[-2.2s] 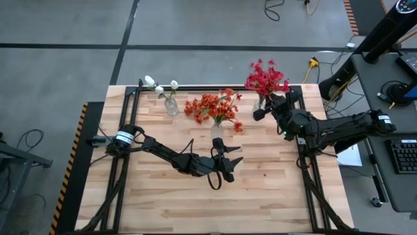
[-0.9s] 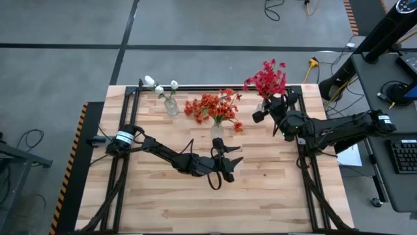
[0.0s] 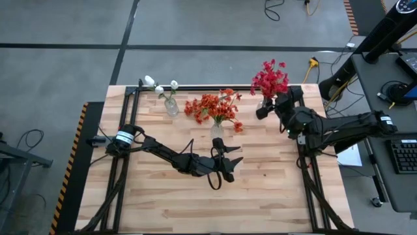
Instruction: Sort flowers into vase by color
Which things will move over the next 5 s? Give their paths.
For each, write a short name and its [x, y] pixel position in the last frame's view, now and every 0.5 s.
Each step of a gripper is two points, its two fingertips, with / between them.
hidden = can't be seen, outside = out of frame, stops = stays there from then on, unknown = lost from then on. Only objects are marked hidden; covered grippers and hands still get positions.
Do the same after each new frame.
robot's right gripper: [265, 88]/[270, 86] [263, 91]/[270, 87] [263, 93]/[269, 89] [263, 93]/[266, 91] [263, 92]/[264, 92] [263, 94]/[264, 93] [262, 94]/[263, 93] [259, 94]/[266, 90] [257, 96]/[265, 91] [259, 94]/[267, 88] [257, 92]/[269, 83]

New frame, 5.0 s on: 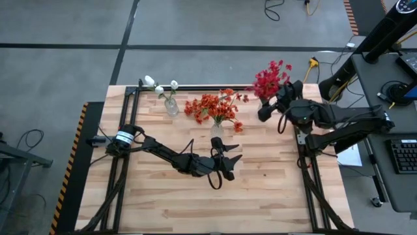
robot's left gripper: [239, 145]/[242, 154] [239, 145]/[242, 154] [239, 145]/[242, 153] [239, 144]/[242, 153] [238, 152]/[240, 162] [226, 141]/[227, 152] [207, 116]/[208, 127] [198, 97]/[200, 108] [194, 92]/[197, 103] [189, 90]/[193, 102] [189, 87]/[192, 98]
robot's right gripper: [257, 92]/[269, 83] [259, 88]/[273, 77] [266, 84]/[279, 71] [270, 120]/[276, 106] [270, 138]/[280, 128] [264, 128]/[276, 122] [260, 126]/[273, 120] [257, 126]/[270, 120] [258, 119]/[273, 115] [259, 115]/[274, 114] [258, 112]/[273, 112]

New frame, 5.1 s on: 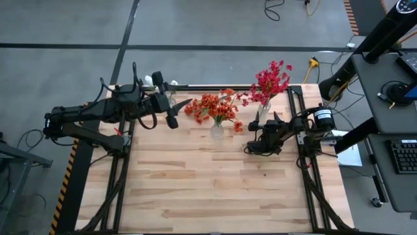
robot's left gripper: [188, 87]/[192, 98] [188, 87]/[192, 98] [188, 87]/[192, 98] [188, 87]/[192, 98] [188, 87]/[192, 98] [195, 95]/[197, 106] [220, 98]/[220, 110] [242, 96]/[241, 107] [244, 91]/[245, 102] [244, 87]/[244, 104] [248, 87]/[248, 104]

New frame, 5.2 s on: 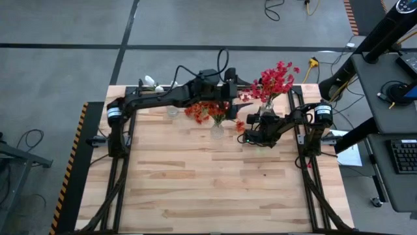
robot's left gripper: [252, 85]/[252, 102] [258, 87]/[258, 103] [260, 85]/[260, 100] [261, 86]/[261, 96] [260, 90]/[260, 101] [265, 92]/[264, 97] stops

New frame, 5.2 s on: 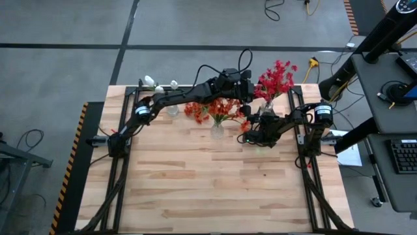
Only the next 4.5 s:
robot's left gripper: [264, 95]/[264, 95] [264, 95]/[264, 95] [261, 90]/[261, 98] [256, 83]/[255, 95] [246, 74]/[245, 87] [230, 65]/[230, 80] [218, 59]/[218, 75] [213, 58]/[213, 74] stops
robot's right gripper: [260, 107]/[270, 108] [260, 107]/[270, 108] [260, 107]/[270, 108] [259, 107]/[270, 108] [259, 107]/[271, 108] [258, 107]/[272, 108] [257, 108]/[271, 109] [256, 109]/[271, 109] [256, 113]/[270, 113] [259, 116]/[274, 116]

